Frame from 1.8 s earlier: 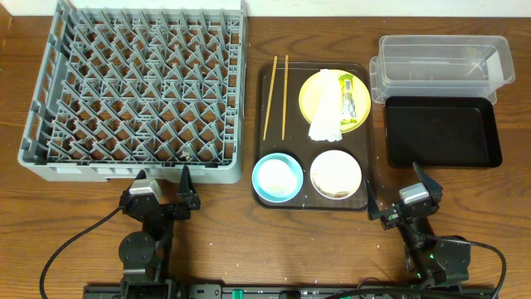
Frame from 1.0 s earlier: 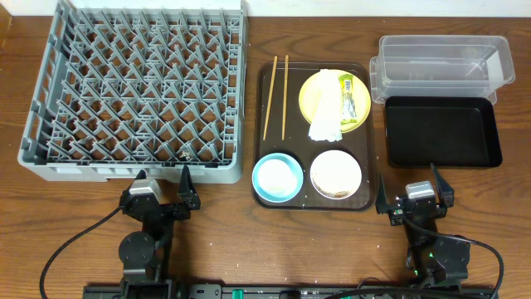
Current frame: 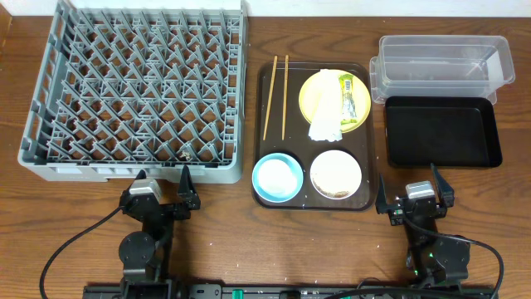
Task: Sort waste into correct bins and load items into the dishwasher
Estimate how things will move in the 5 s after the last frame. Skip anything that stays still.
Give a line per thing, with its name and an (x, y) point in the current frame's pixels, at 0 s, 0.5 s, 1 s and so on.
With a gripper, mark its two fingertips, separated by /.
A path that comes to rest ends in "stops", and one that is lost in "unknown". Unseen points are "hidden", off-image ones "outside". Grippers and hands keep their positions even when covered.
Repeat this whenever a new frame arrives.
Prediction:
robot's left gripper: (145, 173)/(185, 168) (145, 173)/(185, 168) (145, 173)/(184, 167) (146, 173)/(185, 168) (148, 172)/(187, 168) (137, 158)/(179, 154) (136, 129)/(182, 120) (146, 122)/(190, 109) (150, 125)/(193, 112) stops
robot's right gripper: (382, 175)/(429, 166) (382, 175)/(429, 166) (382, 175)/(429, 166) (381, 175)/(429, 166) (372, 175)/(418, 162) (366, 161)/(412, 137) (354, 117)/(395, 94) (326, 83)/(363, 65) (307, 94)/(347, 92) (320, 101)/(357, 103) (319, 93)/(355, 93)

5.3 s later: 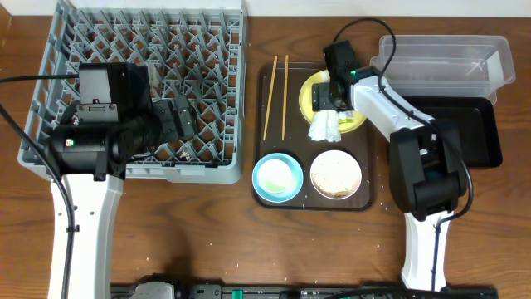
white paper napkin: (326, 106) (351, 100) (428, 63) (420, 71) hidden hidden (418, 71) stops
green snack wrapper: (346, 98) (363, 92) (444, 60) (439, 72) hidden hidden (438, 77) stops
robot's right gripper: (320, 101)/(348, 101) (337, 104)/(337, 104) (455, 36)/(455, 36) (430, 45)/(452, 66) (413, 53)/(447, 68) (339, 110)/(374, 112) (323, 169)/(355, 169) (320, 177)/(351, 177) (310, 167)/(337, 167) (305, 165)/(331, 165) (309, 162)/(333, 164)

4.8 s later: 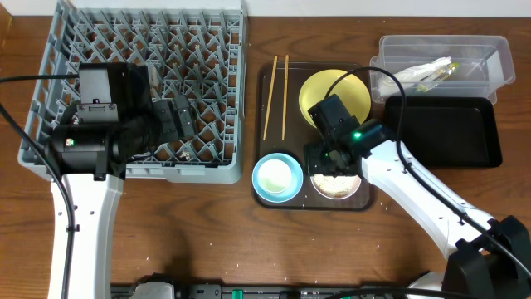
white bowl: (336, 174) (336, 174) (342, 176) (347, 177) (350, 176) (396, 146) (412, 125) (414, 119) (421, 114) (426, 112) (425, 121)
leftover rice: (336, 176) (336, 176) (342, 178) (347, 178) (350, 178) (396, 148) (414, 132) (422, 134) (421, 139) stops
robot's right gripper: (307, 164)/(332, 165) (307, 168)/(327, 170) (315, 175)/(324, 176) (320, 178)/(322, 178) (323, 178)/(323, 178) (371, 135)/(371, 135) (406, 111)/(406, 111) (413, 112)/(413, 112) (432, 105)/(432, 105) (441, 101)/(441, 101) (437, 107)/(437, 107)

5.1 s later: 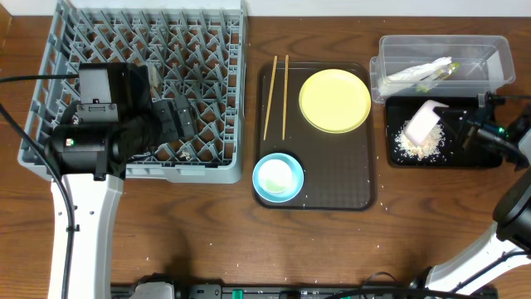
white bowl: (425, 123) (446, 101) (438, 103) (437, 106) (422, 114) (394, 127) (366, 139) (353, 152) (345, 160) (342, 162) (342, 165)
robot's right gripper: (436, 110)/(436, 110) (453, 92)/(453, 92) (446, 96)/(446, 96) (448, 96)/(448, 96) (463, 101)/(463, 101) (425, 111)/(425, 111) (345, 129)/(345, 129) (331, 154)/(331, 154) (318, 163)/(318, 163) (316, 165)/(316, 165) (317, 168)/(317, 168)

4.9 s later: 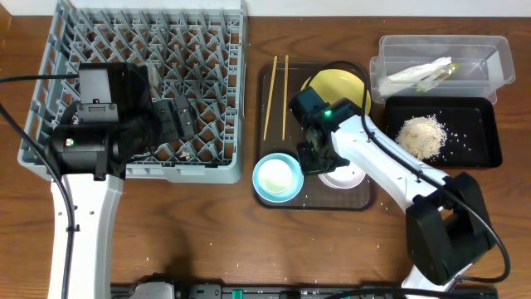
white cup: (275, 175) (275, 175) (275, 175) (275, 175) (275, 175) (275, 175) (275, 175) (277, 175) (279, 158) (282, 129) (273, 123)
robot's left gripper: (151, 126)/(193, 112) (151, 126)/(193, 112) (151, 126)/(193, 112) (151, 125)/(194, 112) (154, 134)/(196, 120) (146, 164)/(190, 149) (142, 182)/(185, 160) (143, 170)/(186, 149) (148, 171)/(190, 150) (189, 158)/(224, 140) (234, 145)/(250, 124)
robot's right gripper: (317, 168)/(317, 168) (317, 168)/(317, 168) (316, 163)/(316, 163) (317, 172)/(319, 172) (313, 155)/(325, 154) (310, 134)/(324, 133) (286, 138)/(303, 135) (281, 166)/(294, 163) (291, 167)/(291, 167) (307, 117)/(307, 117) (287, 122)/(287, 122)

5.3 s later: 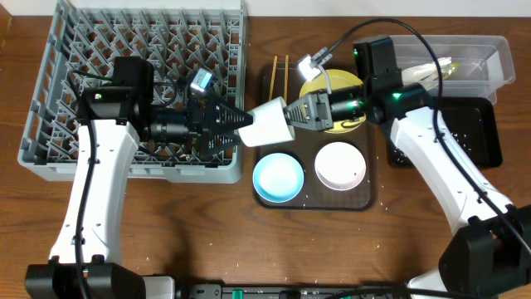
white cup: (266, 123) (248, 117) (239, 122) (238, 125) (238, 127) (239, 128) (240, 129) (204, 139) (188, 146) (198, 148) (202, 147)
robot's left gripper: (240, 140)/(251, 119) (242, 139)/(251, 118) (241, 136)/(248, 117) (241, 131)/(249, 112) (242, 126)/(248, 108) (243, 125)/(247, 108) (231, 131)/(244, 114) (167, 150)/(194, 136) (173, 140)/(202, 133) (186, 139)/(215, 135) (193, 136)/(222, 133)
robot's right gripper: (276, 117)/(276, 117) (257, 111)/(257, 111) (249, 115)/(249, 115) (250, 126)/(250, 126) (253, 126)/(253, 126) (257, 122)/(264, 122) (292, 113)/(307, 116) (294, 141)/(316, 139) (301, 147)/(325, 144) (307, 144)/(331, 143) (307, 144)/(331, 143)

